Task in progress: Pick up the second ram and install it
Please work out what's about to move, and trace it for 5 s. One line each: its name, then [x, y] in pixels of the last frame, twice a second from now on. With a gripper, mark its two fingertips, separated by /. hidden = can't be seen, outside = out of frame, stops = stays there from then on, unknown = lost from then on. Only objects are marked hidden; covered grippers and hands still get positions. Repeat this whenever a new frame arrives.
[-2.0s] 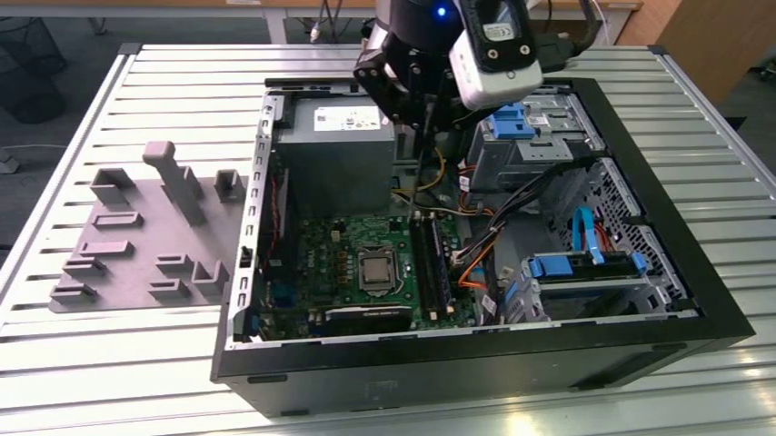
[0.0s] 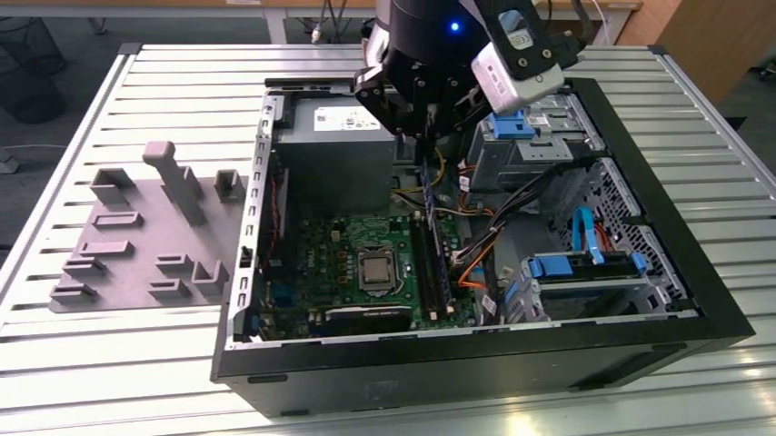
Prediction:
blue RAM module: [426, 171] [426, 176] [427, 182] [428, 187] [430, 192] [431, 195] [432, 200] [430, 205] stops
gripper: [424, 172]/[419, 172] [423, 173]/[419, 174] [424, 178]/[419, 178] [424, 183]/[420, 184] [427, 186]/[423, 186] [427, 187]/[423, 187] [429, 192]/[425, 192] [428, 197]/[424, 197] stops

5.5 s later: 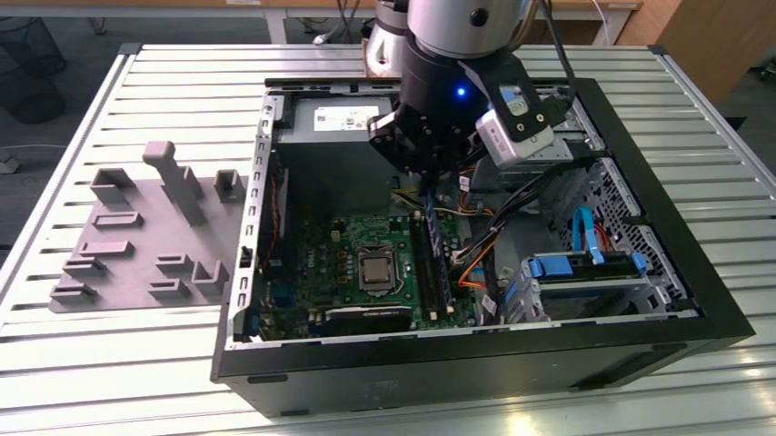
blue RAM module: [430, 211] [430, 215] [429, 219] [428, 224] [428, 227] [429, 229] [429, 231] [429, 234] [429, 237] stops
gripper: [428, 202]/[424, 202] [427, 206]/[424, 206] [427, 211]/[423, 211] [426, 216]/[423, 216] [427, 219]/[423, 220] [428, 222]/[424, 222] [428, 222]/[424, 223] [429, 226]/[425, 226] [430, 230]/[426, 231] stops

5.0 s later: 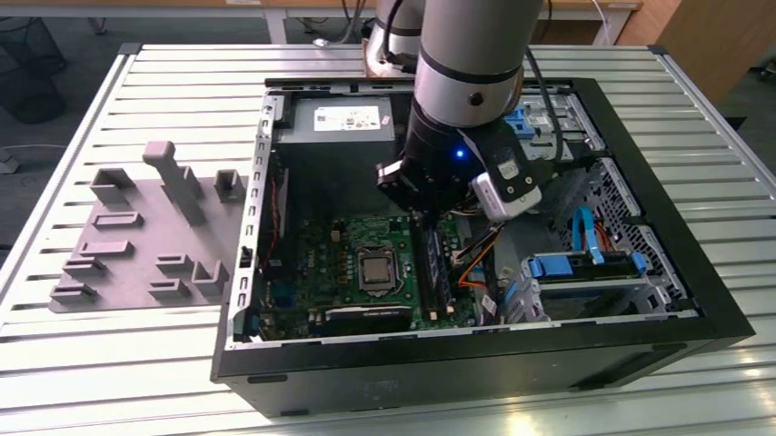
blue RAM module: [430, 241] [429, 244] [428, 248] [428, 249] [428, 252] [427, 256] stops
gripper: [430, 235]/[427, 235] [430, 239]/[426, 239] [429, 243]/[426, 243] [429, 245]/[426, 245] [429, 247]/[426, 248] [429, 251]/[425, 251] stops

